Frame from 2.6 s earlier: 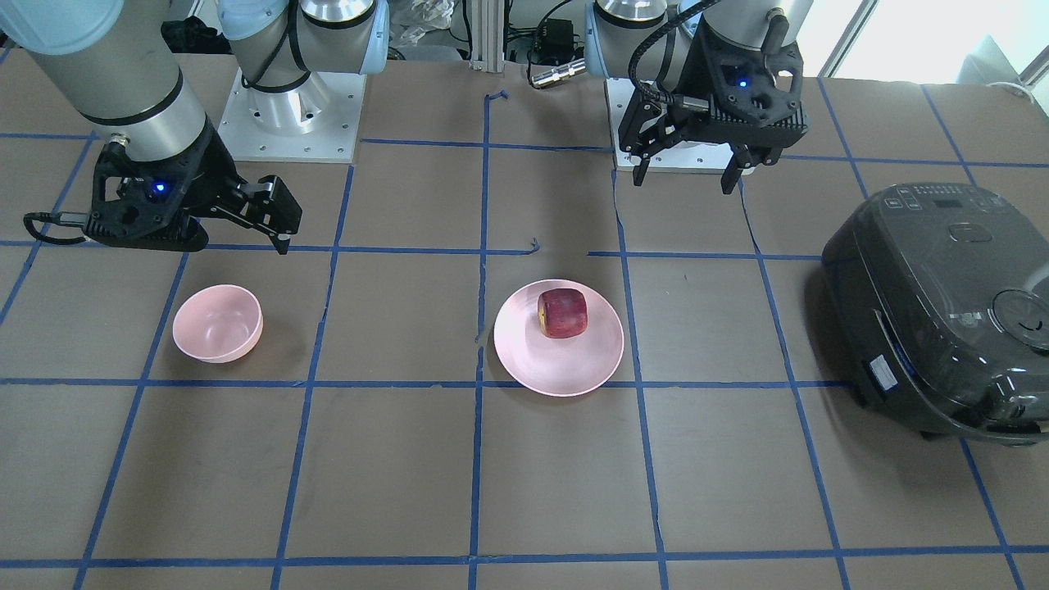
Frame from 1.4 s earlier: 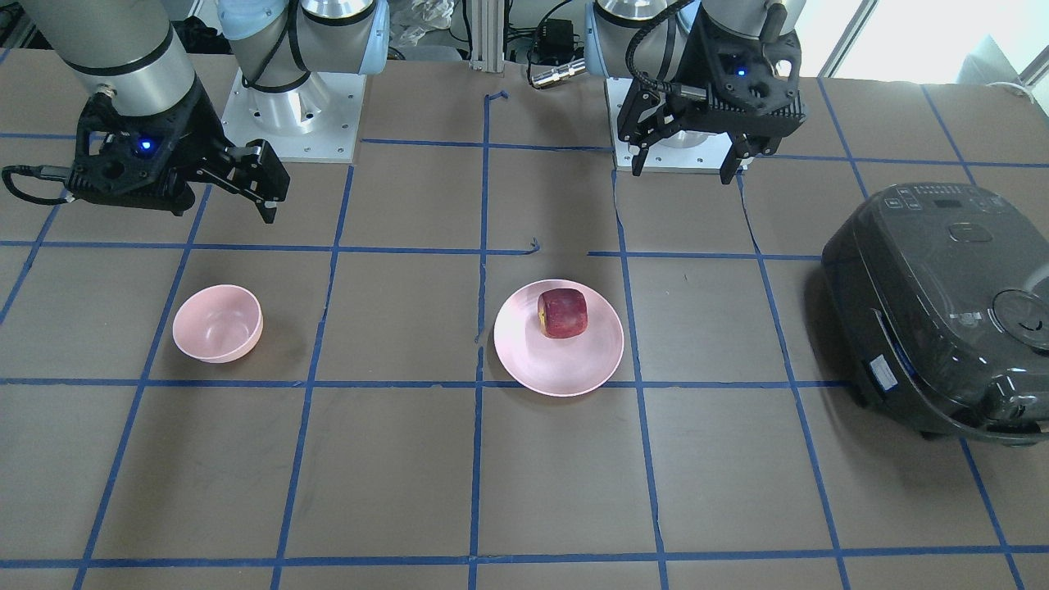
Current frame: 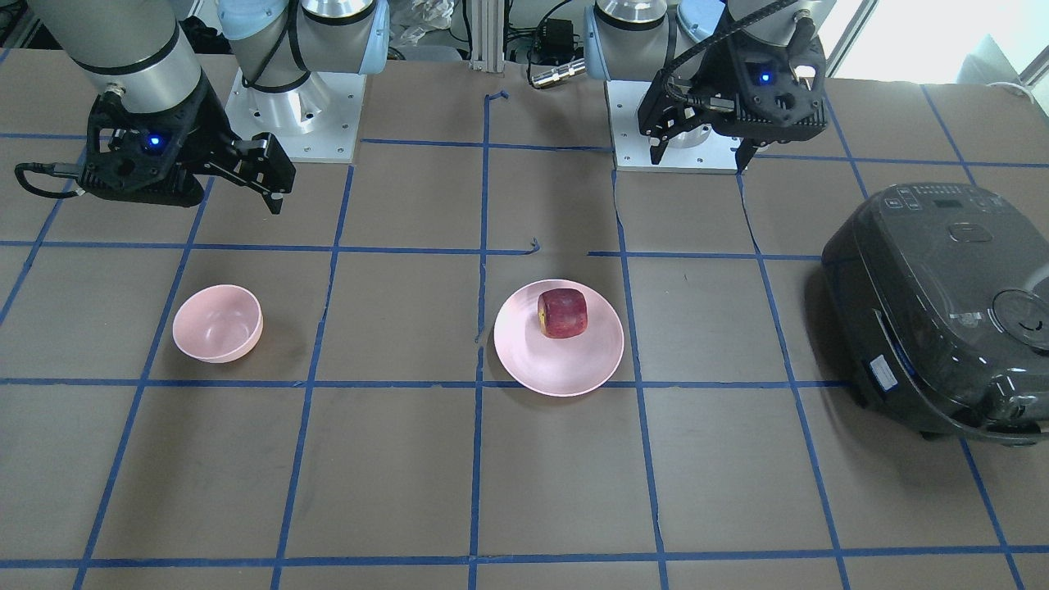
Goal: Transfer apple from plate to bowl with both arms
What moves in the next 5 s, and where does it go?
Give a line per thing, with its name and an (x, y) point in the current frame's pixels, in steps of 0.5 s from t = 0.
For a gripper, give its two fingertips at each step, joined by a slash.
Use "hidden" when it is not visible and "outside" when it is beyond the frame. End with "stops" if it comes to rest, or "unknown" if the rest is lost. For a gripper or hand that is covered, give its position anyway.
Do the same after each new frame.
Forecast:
red apple: (562, 311) (562, 311) (562, 311) (562, 311) (562, 311) (562, 311) (562, 314) (560, 324) (555, 331) (543, 331) (524, 326)
pink bowl: (218, 323) (218, 323) (218, 323) (218, 323) (218, 323) (218, 323) (218, 323) (219, 325) (235, 323) (290, 311) (330, 309)
robot's left gripper: (734, 164)/(657, 161) (734, 164)/(657, 161) (733, 170)/(657, 167) (699, 215)/(627, 220) (628, 263)/(566, 273) (599, 296)/(543, 307) (590, 317)/(539, 328) (583, 330)/(542, 339) (573, 336)/(528, 348) (557, 331)/(513, 348) (545, 327)/(501, 344)
robot's right gripper: (276, 208)/(195, 202) (277, 209)/(196, 203) (267, 216)/(185, 212) (180, 247)/(99, 241) (184, 281)/(112, 275) (181, 297)/(118, 297) (202, 321)/(148, 323) (215, 331)/(176, 333) (194, 326)/(191, 326) (237, 313)/(234, 314) (319, 319)/(316, 320)

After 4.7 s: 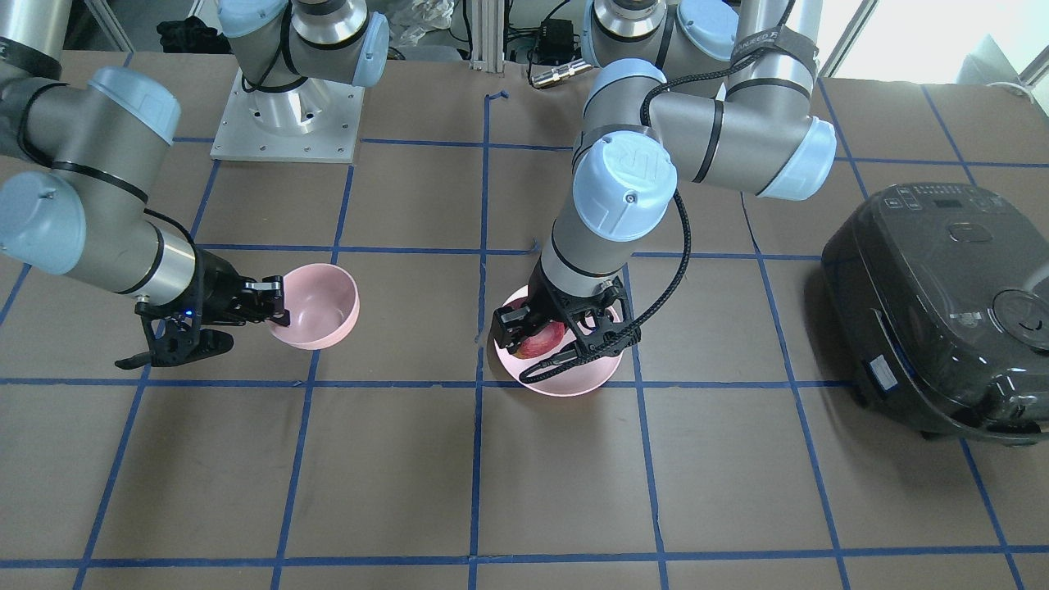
red apple: (538, 331) (513, 322) (488, 314) (463, 306) (438, 305) (415, 324) (409, 329) stops
pink bowl: (313, 306) (343, 310) (373, 315) (398, 318) (397, 321) (398, 321) (399, 324) stops
robot's left gripper: (555, 331)/(512, 348) (523, 319)/(480, 336) (496, 307)/(454, 326) (481, 298)/(440, 319) (455, 296)/(416, 318) (433, 313)/(396, 336) (428, 316)/(392, 339) (430, 309)/(380, 339) (425, 309)/(373, 338) (438, 316)/(381, 342) (506, 288)/(440, 302)
robot's right gripper: (284, 318)/(281, 319) (344, 318)/(342, 319) (368, 320)/(365, 320) (373, 322)/(366, 324) (344, 328)/(297, 333) (255, 334)/(195, 329) (231, 335)/(168, 327) (210, 326)/(143, 316) (195, 322)/(125, 311) (181, 321)/(107, 311) (170, 296)/(90, 286)

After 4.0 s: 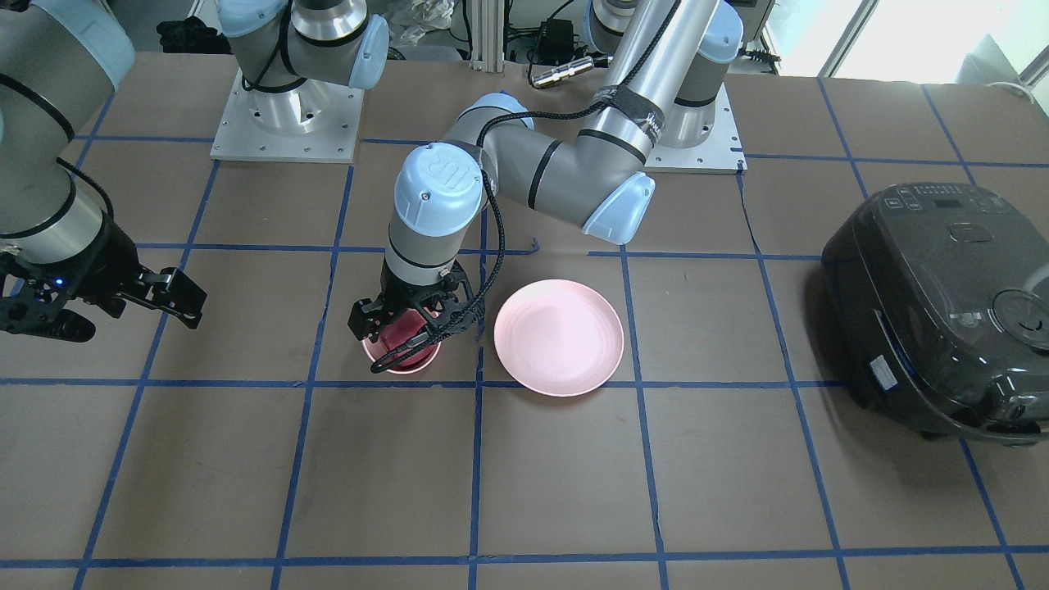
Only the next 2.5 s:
robot's left gripper: (425, 309)/(373, 338) (438, 316)/(381, 342) (506, 288)/(440, 302) (589, 204)/(514, 205) (677, 185)/(599, 182) (695, 185)/(617, 184)
robot's right gripper: (195, 322)/(125, 311) (181, 321)/(107, 311) (170, 296)/(90, 286) (252, 263)/(171, 253) (271, 234)/(191, 225) (273, 223)/(192, 215)

